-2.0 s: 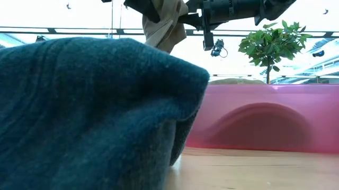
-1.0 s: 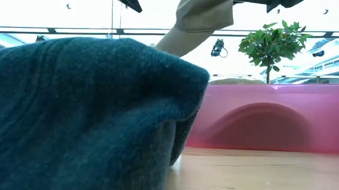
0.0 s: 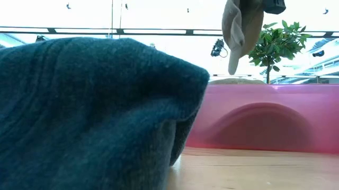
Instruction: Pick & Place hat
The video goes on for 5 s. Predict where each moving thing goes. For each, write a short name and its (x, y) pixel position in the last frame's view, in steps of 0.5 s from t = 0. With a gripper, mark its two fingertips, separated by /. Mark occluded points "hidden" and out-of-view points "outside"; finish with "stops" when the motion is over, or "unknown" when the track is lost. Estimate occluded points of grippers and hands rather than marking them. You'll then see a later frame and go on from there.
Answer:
tan baseball cap: (243, 22) (232, 28) (219, 31) (225, 24) (226, 23) (234, 14) (238, 7) (236, 6) (253, 12) (248, 4) (246, 2)

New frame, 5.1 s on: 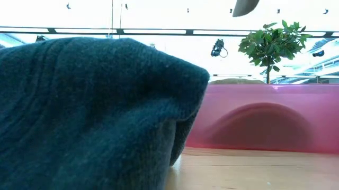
tan baseball cap: (246, 2) (227, 1) (201, 4) (192, 3) (184, 2) hidden hidden hidden hidden hidden hidden

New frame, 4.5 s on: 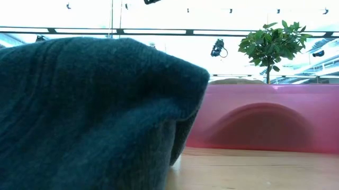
tan baseball cap: hidden hidden hidden (224, 3) (186, 33) (220, 36) (244, 58) (245, 64) (241, 60) stops
robot's left gripper: outside outside outside outside (184, 19)/(184, 19) (209, 18)/(209, 17) (231, 43)/(231, 40) (230, 48)/(233, 17) (219, 41)/(221, 10) (216, 42)/(217, 15) (215, 38)/(214, 13)
robot's right gripper: outside outside outside outside outside outside outside outside outside outside (220, 22)/(220, 28)

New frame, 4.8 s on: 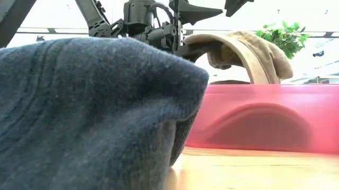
tan baseball cap: (244, 59) (234, 58) (224, 58) (220, 57) (239, 58) (258, 59) (273, 60) (273, 60) (273, 59) (267, 56) (237, 40)
pink plastic bin: (263, 118) (255, 118) (248, 117) (242, 117) stops
robot's left gripper: (216, 41)/(216, 15) (213, 41)/(212, 17) (202, 20)/outside (189, 7)/outside outside outside outside outside outside outside outside
robot's right gripper: (229, 9)/(229, 16) (240, 50)/(239, 55) (262, 68)/(261, 69) (261, 67)/(261, 68) (255, 2)/(253, 16) (306, 23)/(324, 59) (292, 9)/(305, 38) (300, 47)/(311, 64) (308, 75)/(321, 94) (286, 67)/(287, 70) (245, 10)/(245, 12)

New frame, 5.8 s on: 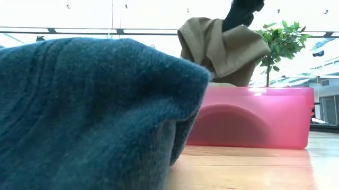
tan baseball cap: (224, 57) (227, 58) (231, 61) (238, 75) (240, 88) (251, 83) (257, 92) (255, 95) (254, 98) (244, 94) (239, 92)
pink plastic bin: (242, 117) (242, 117) (242, 117) (242, 117) (246, 117) (257, 118) (257, 118) (258, 118) (261, 118) (249, 117) (244, 117)
robot's right gripper: (222, 31)/(222, 32) (220, 43)/(220, 44) (228, 7)/(221, 28) (222, 35)/(220, 40) (229, 128)/(229, 128) (218, 66)/(218, 66) (238, 105)/(238, 105) (239, 111)/(239, 111) (238, 113)/(238, 113) (223, 60)/(223, 60) (295, 27)/(297, 39)

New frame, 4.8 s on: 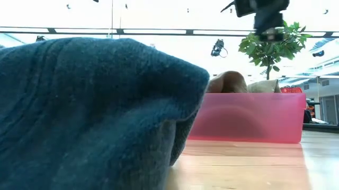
dark blue baseball cap: hidden hidden hidden hidden (302, 13) (246, 12) (191, 12) (189, 10) (187, 9) (172, 10) (154, 12)
robot's right gripper: (253, 29)/(254, 34) outside outside outside (324, 5)/(324, 5) outside outside outside outside outside outside

